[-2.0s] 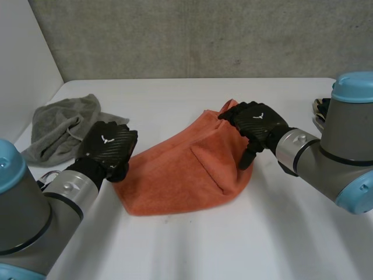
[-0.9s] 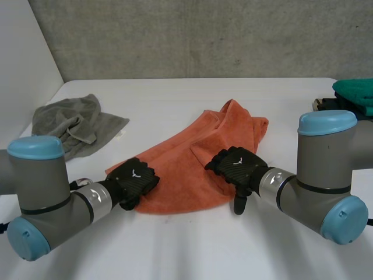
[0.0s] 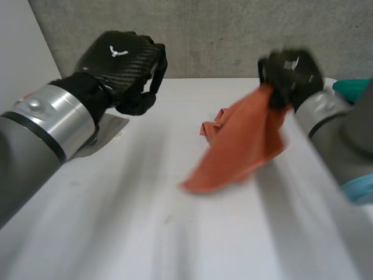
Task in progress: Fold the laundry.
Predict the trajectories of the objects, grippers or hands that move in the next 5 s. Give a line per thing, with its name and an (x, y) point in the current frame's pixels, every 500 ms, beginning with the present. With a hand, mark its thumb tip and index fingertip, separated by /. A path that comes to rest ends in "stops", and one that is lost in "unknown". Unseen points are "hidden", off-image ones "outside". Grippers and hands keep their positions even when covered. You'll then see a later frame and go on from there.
orange towel: (245, 138) (252, 150) (207, 192) (207, 190) (213, 142) (211, 143) (206, 160) (202, 166) (198, 166) (189, 137) (172, 49)
left robot hand: (149, 103)/(153, 93) (147, 170)/(162, 121) (107, 149)/(114, 100) (113, 162)/(125, 112) (139, 171)/(155, 125) (147, 174)/(160, 139) (149, 176)/(157, 153) (136, 179)/(147, 141) (110, 186)/(128, 149) (119, 189)/(133, 170) outside
right robot hand: (276, 105)/(263, 86) (246, 114)/(231, 99) (211, 162)/(182, 110) (226, 151)/(209, 134) (242, 53)/(229, 39) (259, 83)/(245, 67) (278, 149)/(259, 132) (287, 171)/(265, 143) (266, 149)/(246, 125) (261, 122)/(250, 113) (282, 51)/(272, 40)

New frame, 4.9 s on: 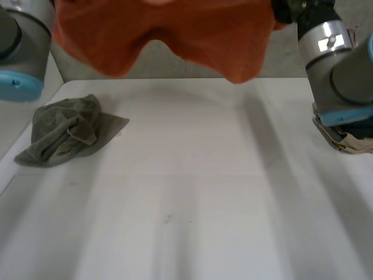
orange towel: (166, 26) (195, 142) (195, 143) (202, 135) (209, 126) (207, 158) (254, 96) (249, 79) (248, 102) (249, 122) (243, 124)
left robot hand: outside (113, 167)/(121, 153) (88, 164)/(101, 133) (107, 169)/(120, 143) (82, 130)/(92, 116) (77, 139)/(92, 124) outside (135, 113)/(143, 69) (175, 149)/(190, 117) (203, 162)/(219, 142) (195, 188)/(207, 165)
right robot hand: (284, 21)/(275, 13) (274, 171)/(261, 150) (294, 171)/(276, 145) (308, 141)/(299, 126) (342, 134)/(330, 117) (342, 159)/(314, 140) outside outside outside outside outside

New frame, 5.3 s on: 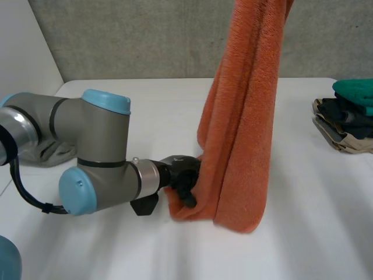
orange towel: (239, 125) (219, 142) (194, 162) (193, 133) (198, 77) (195, 76) (186, 126) (189, 132) (191, 142) (194, 156) (204, 149)
left robot hand: (191, 204)/(200, 180) (151, 179)/(160, 162) (112, 169)/(124, 139) outside outside outside (92, 136)/(99, 119) (93, 145)/(104, 117) (86, 169)/(100, 144) (72, 203)/(89, 189) (81, 121)/(95, 111)
right robot hand: outside (287, 120)/(278, 106) (297, 130)/(287, 116) outside outside outside (287, 139)/(279, 126) (296, 156)/(288, 141) (314, 170)/(300, 155) (336, 184)/(315, 169) (332, 125)/(314, 109)

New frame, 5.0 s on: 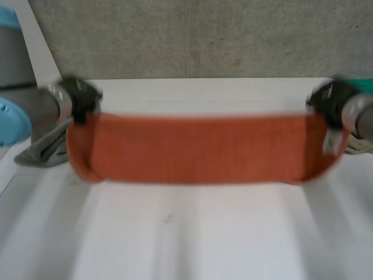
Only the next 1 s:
orange towel: (204, 149) (205, 136) (205, 123)
left robot hand: (81, 121)/(95, 111) (88, 132)/(99, 119) (94, 142)/(103, 127)
right robot hand: (332, 125)/(314, 109) (330, 135)/(316, 121) (328, 146)/(319, 132)

